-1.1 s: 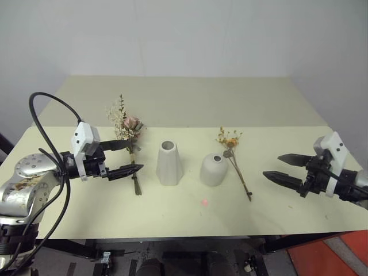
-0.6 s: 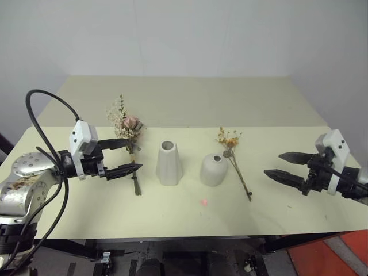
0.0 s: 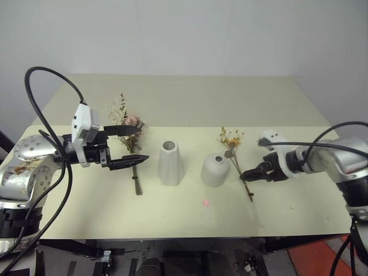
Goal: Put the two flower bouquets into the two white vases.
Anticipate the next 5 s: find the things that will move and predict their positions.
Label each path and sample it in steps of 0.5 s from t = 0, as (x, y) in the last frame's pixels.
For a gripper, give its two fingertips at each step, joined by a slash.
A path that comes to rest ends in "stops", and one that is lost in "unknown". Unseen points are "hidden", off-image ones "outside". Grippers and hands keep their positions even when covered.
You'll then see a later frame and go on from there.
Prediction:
yellow dried flower bouquet: (233, 156) (236, 148) (240, 138) (250, 103) (240, 73) (224, 86) (220, 100) (217, 112) (219, 118) (220, 118) (222, 118)
pink rose bouquet: (128, 136) (127, 136) (125, 137) (124, 137) (124, 137) (124, 137) (124, 137) (124, 137) (124, 137) (125, 136) (123, 129)
left gripper: (141, 130)/(149, 156) (141, 132)/(149, 158) (140, 133)/(149, 159) (142, 132)/(150, 158) (145, 128)/(152, 155) (145, 126)/(151, 152) (145, 126)/(151, 152) (140, 129)/(148, 153) (123, 143)/(137, 158) (125, 163)/(134, 167) (116, 154)/(121, 157)
right gripper: (243, 173)/(239, 177) (243, 167)/(241, 171) (245, 155)/(243, 158) (245, 124)/(243, 126) (227, 110)/(224, 112) (213, 119)/(211, 121) (212, 129)/(209, 131) (217, 138)/(210, 143) (244, 141)/(226, 157) (248, 132)/(236, 157) (252, 139)/(247, 166)

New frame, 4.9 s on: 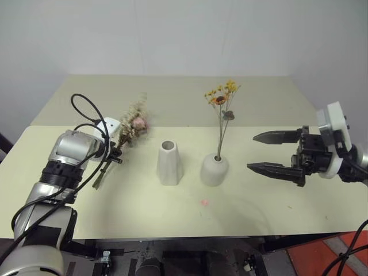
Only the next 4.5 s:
pink rose bouquet: (126, 135) (138, 103) (157, 70) (172, 44) (174, 54) (177, 69) (174, 98) (170, 103) stops
left gripper: (117, 158)/(122, 162) (135, 134)/(140, 137) (160, 109)/(163, 112) (180, 89)/(182, 92) (181, 100)/(184, 103) (184, 111)/(186, 115) (165, 117)/(174, 131) (135, 132)/(143, 151) (125, 138)/(131, 161) (129, 139)/(136, 161)
right gripper: (252, 139)/(247, 165) (252, 140)/(245, 166) (251, 141)/(244, 166) (251, 141)/(242, 166) (251, 142)/(242, 166) (251, 142)/(241, 165) (250, 141)/(240, 165) (254, 148)/(244, 171) (261, 150)/(251, 171) (266, 144)/(256, 165)

